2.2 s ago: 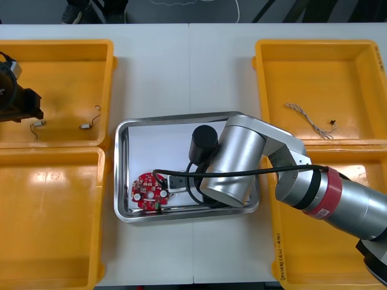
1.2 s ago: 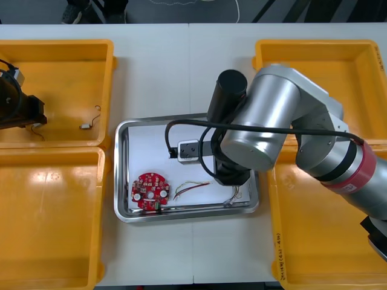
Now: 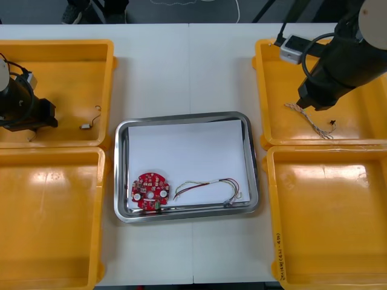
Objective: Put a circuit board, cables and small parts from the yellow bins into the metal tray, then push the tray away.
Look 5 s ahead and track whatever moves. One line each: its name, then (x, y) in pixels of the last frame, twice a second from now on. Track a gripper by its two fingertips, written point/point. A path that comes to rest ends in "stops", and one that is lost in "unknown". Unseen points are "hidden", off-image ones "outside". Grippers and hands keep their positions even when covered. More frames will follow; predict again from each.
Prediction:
robot's left gripper: (59, 124)/(41, 127) (58, 122)/(40, 124) (48, 123)/(48, 123) (59, 124)/(41, 127) (50, 112)/(32, 115) (49, 106)/(31, 109) (51, 113)/(33, 115) (49, 116)/(31, 119) (50, 117)/(32, 119) (52, 118)/(34, 121) (60, 119)/(42, 122)
robot's right gripper: (298, 106)/(310, 89) (321, 102)/(338, 92) (321, 104)/(337, 95) (320, 112)/(335, 102) (316, 120)/(330, 109) (311, 123)/(324, 113) (304, 129)/(317, 118) (302, 128)/(315, 118) (307, 124)/(307, 123) (306, 126)/(307, 126) (315, 123)/(315, 122)

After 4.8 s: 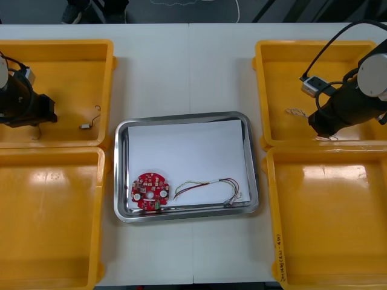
small motor with wires: (39, 124) (47, 123) (50, 122) (41, 113) (20, 97) (46, 100) (76, 106) (116, 117) (138, 130) (148, 141) (148, 150)
grey twisted cable: (314, 124) (316, 109) (306, 100) (295, 101) (276, 104) stops
robot's left gripper: (58, 119)/(40, 122) (55, 120)/(47, 121) (53, 120)/(49, 121) (43, 112)/(39, 113) (24, 95)/(19, 96) (51, 94)/(45, 95) (80, 100)/(74, 101) (123, 106)/(118, 107) (141, 127)/(136, 127) (153, 137)/(148, 137) (148, 149)/(143, 149)
robot's right gripper: (311, 128)/(311, 127) (316, 111)/(316, 111) (305, 103)/(305, 103) (293, 103)/(293, 103) (273, 105)/(273, 105) (269, 107)/(270, 107) (271, 106)/(271, 106) stops

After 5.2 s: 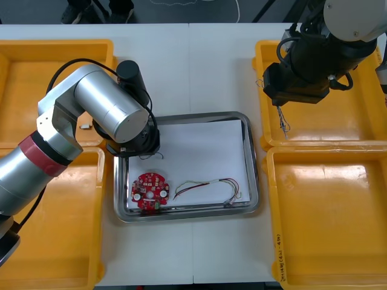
grey twisted cable: (275, 106) (274, 106) (270, 110) (258, 120) (236, 127) (218, 131) (210, 135) (207, 140) (204, 144) stops
robot's left gripper: (146, 151)/(141, 152) (154, 151)/(135, 152) (155, 148)/(136, 148) (146, 131)/(125, 133) (124, 97)/(101, 100) (82, 86)/(58, 91) (71, 85)/(50, 92) (80, 105)/(60, 107) (89, 117)/(70, 119) (95, 120)/(77, 122) (96, 118)/(78, 121)
robot's right gripper: (273, 105)/(273, 105) (272, 105)/(273, 105) (269, 110)/(269, 110) (255, 122)/(256, 122) (233, 127)/(233, 127) (217, 132)/(217, 132) (207, 137)/(207, 137) (204, 141)/(204, 140) (201, 144)/(201, 143) (202, 153)/(204, 137) (213, 152)/(216, 135)

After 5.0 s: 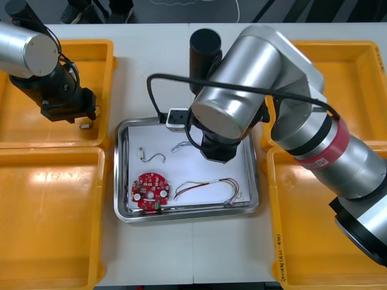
small motor with wires: (90, 122) (90, 122) (90, 122) (90, 122) (89, 122) (88, 122) (85, 113) (67, 95) (65, 83) (77, 77) (130, 92)
robot's left gripper: (96, 118)/(78, 121) (96, 124)/(79, 126) (96, 126)/(79, 129) (100, 127)/(83, 130) (97, 127)/(85, 129) (94, 126)/(87, 127) (89, 119)/(81, 120) (67, 97)/(58, 99) (50, 81)/(41, 82) (75, 81)/(65, 83) (131, 96)/(122, 98)
robot's right gripper: (213, 152)/(216, 135) (232, 145)/(242, 129) (286, 158)/(299, 145) (311, 166)/(327, 158) (327, 172)/(345, 167) (329, 171)/(347, 170) (333, 167)/(352, 167) (339, 162)/(358, 162) (344, 159)/(363, 160) (352, 157)/(373, 158) (354, 157)/(375, 158)

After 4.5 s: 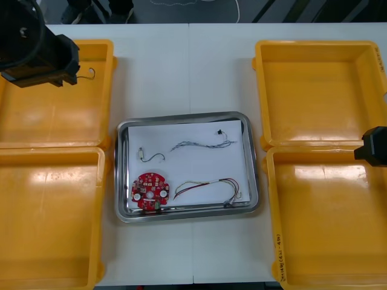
small motor with wires: (77, 77) (130, 92) hidden hidden hidden hidden hidden hidden (160, 149) stops
robot's left gripper: (75, 81)/(65, 83) (131, 96)/(122, 98) (161, 121)/(152, 122) (157, 146)/(149, 147) (163, 147)/(155, 148) (164, 148)/(156, 149) (168, 147)/(152, 150) (170, 148)/(150, 150) (168, 138)/(146, 141) (140, 124)/(118, 128) (100, 113)/(77, 118)

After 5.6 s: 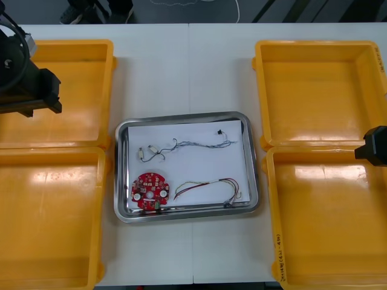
robot's left gripper: (61, 111)/(37, 115) (26, 130)/(2, 132) (5, 166)/outside outside (1, 175)/outside (5, 176)/outside stops
robot's right gripper: (353, 156)/(376, 157) (353, 160)/(377, 161) (345, 155)/(365, 148) (310, 155)/(323, 139) (283, 159)/(292, 139) (253, 167)/(257, 145) (217, 182)/(218, 160) (198, 197)/(196, 174) (191, 214)/(188, 192) (188, 225)/(184, 204) (185, 224)/(182, 203)

